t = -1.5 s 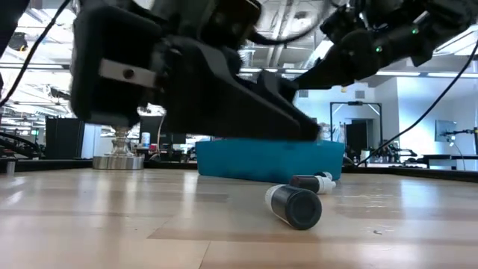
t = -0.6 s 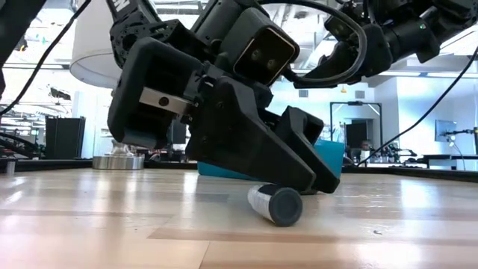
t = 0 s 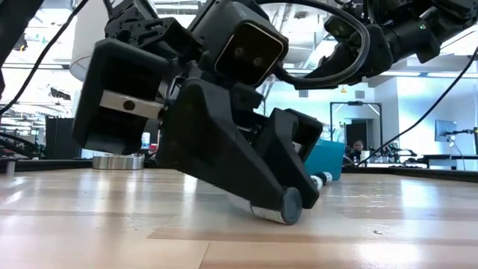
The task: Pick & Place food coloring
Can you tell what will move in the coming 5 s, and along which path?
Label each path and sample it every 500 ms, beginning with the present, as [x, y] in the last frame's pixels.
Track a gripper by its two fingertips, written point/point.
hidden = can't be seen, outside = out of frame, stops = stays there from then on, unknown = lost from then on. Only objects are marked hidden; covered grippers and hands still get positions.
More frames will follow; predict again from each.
black food coloring bottle: [269, 204] [275, 203] [282, 202] [287, 185] [289, 101] hidden hidden hidden hidden hidden hidden
robot's left gripper: [306, 199]/[271, 198] [302, 214]/[271, 217] [298, 217]/[282, 218] [306, 205]/[290, 206] [300, 107]/[290, 107] [277, 77]/[275, 80] [268, 98]/[268, 100] [264, 121]/[265, 123] [264, 130]/[264, 132] [264, 128]/[265, 132] [246, 68]/[241, 66]
robot's right gripper: [298, 85]/[294, 87] [299, 86]/[295, 88] [300, 88]/[296, 90] [300, 88]/[296, 91] [301, 90]/[297, 92] [313, 78]/[306, 81] [350, 29]/[336, 40] [364, 2]/[349, 19] [358, 10]/[344, 26] [358, 11]/[345, 27] [330, 69]/[322, 78]

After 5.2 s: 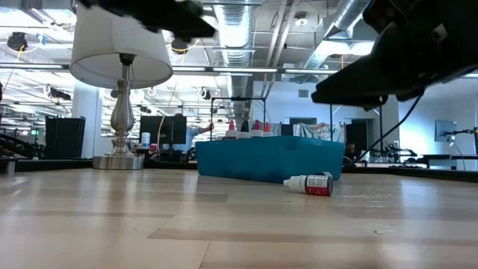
red food coloring bottle: [309, 185] [309, 185] [309, 185] [309, 185] [313, 185] [326, 187] [327, 187] [327, 187] [337, 180] [300, 87] [282, 92]
robot's left gripper: [217, 36]/[208, 31] outside outside outside outside outside outside outside outside outside outside
robot's right gripper: [319, 91]/[314, 98] [296, 121]/[295, 125] [296, 143]/[295, 146] [289, 160]/[289, 161] [295, 170]/[296, 172] [311, 190]/[310, 190] [323, 202]/[321, 201] [328, 205]/[326, 204] [328, 197]/[323, 195] [275, 86]/[273, 87] [269, 89]/[271, 89]

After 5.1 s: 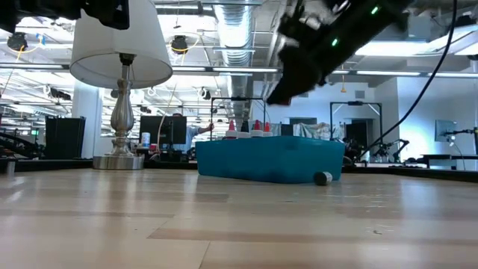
red food coloring bottle: [280, 99] [276, 123] hidden hidden hidden hidden hidden hidden hidden hidden hidden
dark food coloring bottle: [323, 179] [323, 179] [323, 179] [323, 179] [323, 179] [323, 179] [323, 179] [323, 179] [328, 179] [340, 180] [353, 181]
robot's left gripper: outside outside [144, 8]/outside [145, 7]/outside [143, 17]/[126, 10] [142, 20]/[125, 15] stops
robot's right gripper: [268, 102]/[271, 102] [268, 129]/[271, 128] [268, 129]/[271, 127] [267, 129]/[275, 125] [303, 111]/[302, 108] [319, 143]/[320, 140] [313, 162]/[318, 160] [310, 162]/[315, 161] [310, 169]/[317, 169] [317, 176]/[323, 176] [313, 163]/[316, 163]

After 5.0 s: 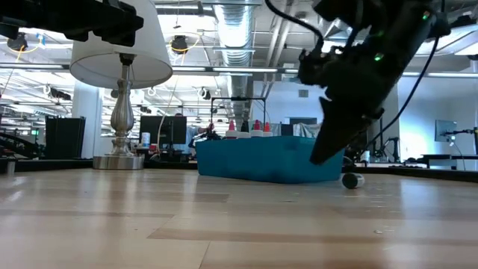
dark food coloring bottle: [353, 181] [350, 181] [357, 180] [352, 180] [349, 179] [344, 179] [341, 175] [323, 159] [276, 102] [285, 126] [277, 129]
robot's right gripper: [313, 163]/[316, 163] [336, 170]/[332, 165] [361, 185]/[354, 179] [359, 183]/[354, 179] [355, 182]/[354, 180] [358, 199]/[356, 197] [353, 189]/[351, 187] [330, 176]/[327, 174] [282, 113]/[279, 112] [287, 131]/[289, 129] [278, 132]/[280, 130]

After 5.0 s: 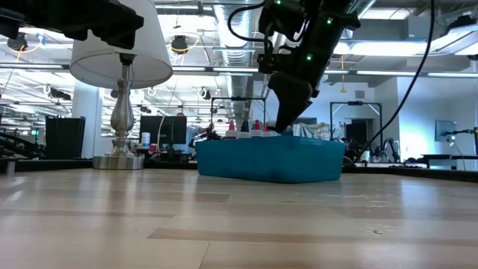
robot's left gripper: [142, 21]/[125, 14] [141, 7]/outside outside outside [166, 48]/[162, 43] [161, 73]/[162, 70] [160, 59]/[157, 55] [142, 67]/[138, 62] [128, 55]/[120, 49] [124, 48]/[115, 41] [125, 59]/[116, 53]
robot's right gripper: [278, 132]/[280, 130] [267, 123]/[271, 119] [277, 30]/[279, 32] outside outside outside/[341, 8] outside/[343, 8] [366, 14]/[355, 24] [374, 33]/[362, 44] [386, 32]/[373, 43] [381, 58]/[369, 66]

